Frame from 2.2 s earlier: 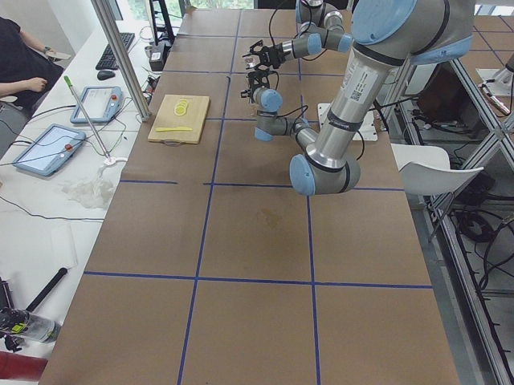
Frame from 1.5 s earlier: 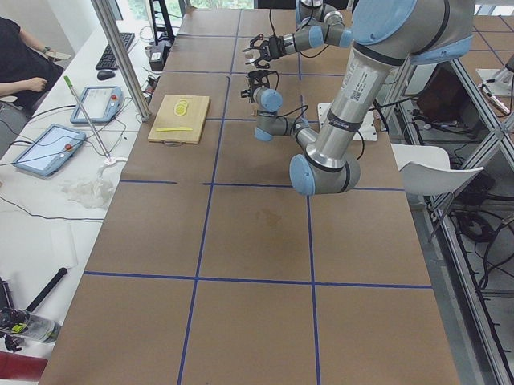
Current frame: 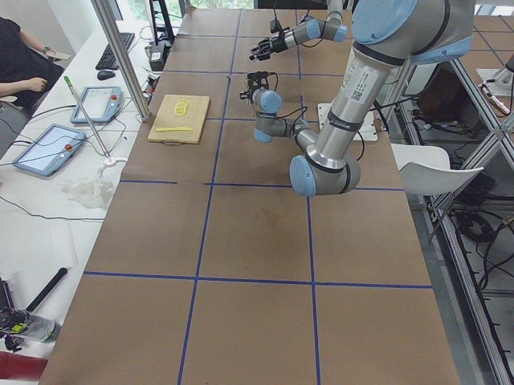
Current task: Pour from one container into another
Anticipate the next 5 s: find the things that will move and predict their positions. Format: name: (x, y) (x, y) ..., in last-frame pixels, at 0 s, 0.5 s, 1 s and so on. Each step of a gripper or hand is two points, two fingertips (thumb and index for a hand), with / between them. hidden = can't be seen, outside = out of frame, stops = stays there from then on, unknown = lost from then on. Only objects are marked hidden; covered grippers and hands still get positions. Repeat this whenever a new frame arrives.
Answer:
metal jigger: (249, 91) (248, 90) (248, 89) (240, 94) (230, 100) (225, 125) (223, 150) (234, 160) (246, 170) (253, 175) (257, 176)
robot's left gripper: (247, 93)/(251, 92) (247, 93)/(251, 92) (247, 89)/(251, 88) (239, 90)/(243, 88) (228, 106)/(232, 103) (219, 136)/(222, 132) (219, 158)/(220, 154) (234, 172)/(234, 167) (247, 180)/(247, 176) (251, 184)/(252, 180) (255, 183)/(256, 179)

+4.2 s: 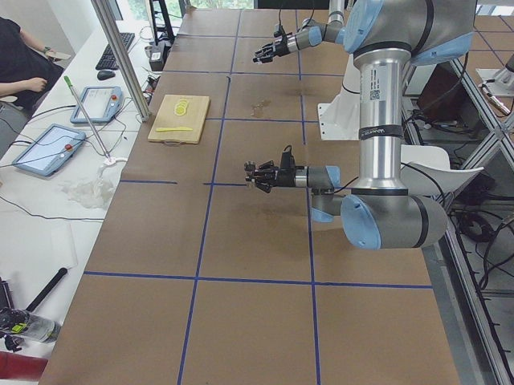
metal jigger: (250, 173) (254, 175) (259, 177) stops

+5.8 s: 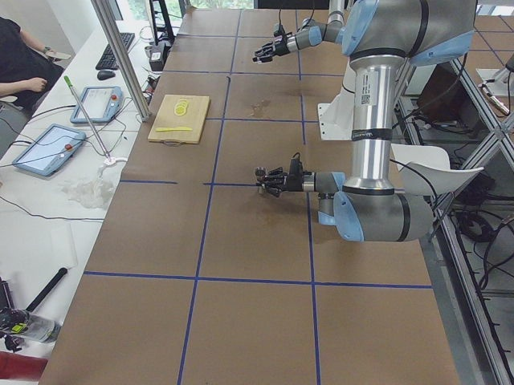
hand on the left: (46, 81)/(44, 87) (46, 81)/(44, 87) (42, 77)/(41, 83) (41, 77)/(42, 82) (47, 78)/(48, 82) (60, 63)/(63, 67) (74, 48)/(78, 52) (83, 41)/(89, 45) (83, 49)/(90, 51) (84, 54)/(91, 55) (84, 53)/(91, 55)
hand on the right: (59, 59)/(70, 57) (52, 58)/(62, 56) (46, 60)/(54, 62) (47, 65)/(53, 69) (55, 70)/(59, 74) (63, 65)/(67, 69) (71, 60)/(74, 64) (76, 57)/(77, 62) (74, 58)/(73, 63) stops
robot's left gripper: (256, 184)/(257, 180) (256, 184)/(257, 180) (256, 184)/(258, 178) (256, 185)/(258, 178) (257, 188)/(260, 171) (255, 181)/(258, 162) (255, 177)/(259, 158) (250, 173)/(258, 156) (230, 168)/(246, 157) (200, 197)/(220, 191) (167, 231)/(191, 223)

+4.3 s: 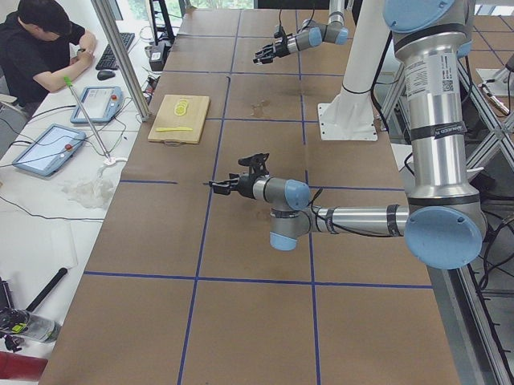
robot's left gripper: (212, 181)/(230, 174) (181, 222)/(203, 216) (156, 253)/(181, 239) (170, 282)/(189, 258) (205, 286)/(218, 257) (219, 290)/(231, 261) (213, 287)/(226, 259) (212, 286)/(225, 258) (212, 285)/(225, 257) stops

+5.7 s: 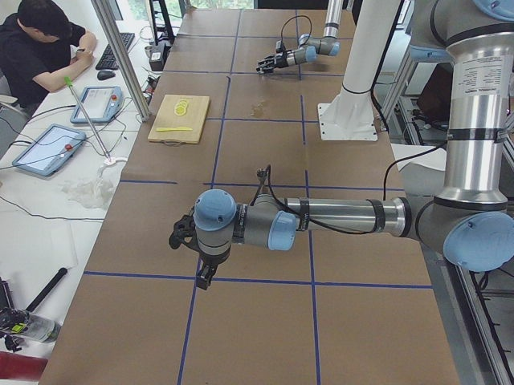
robot's right gripper: (254, 70)/(255, 66) (254, 71)/(255, 66) (255, 71)/(256, 66) (255, 72)/(257, 65) (255, 71)/(257, 62) (256, 63)/(257, 54) (252, 58)/(253, 48) (241, 52)/(242, 41) (239, 43)/(236, 31) (243, 16)/(237, 6) (259, 3)/outside

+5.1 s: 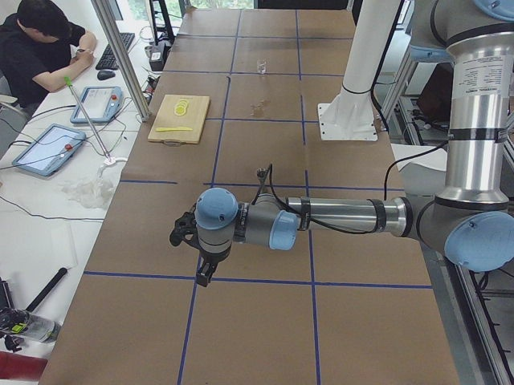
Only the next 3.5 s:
robot's right gripper: (263, 4)/outside (265, 5)/outside (267, 6)/outside (270, 10)/(270, 4) stops

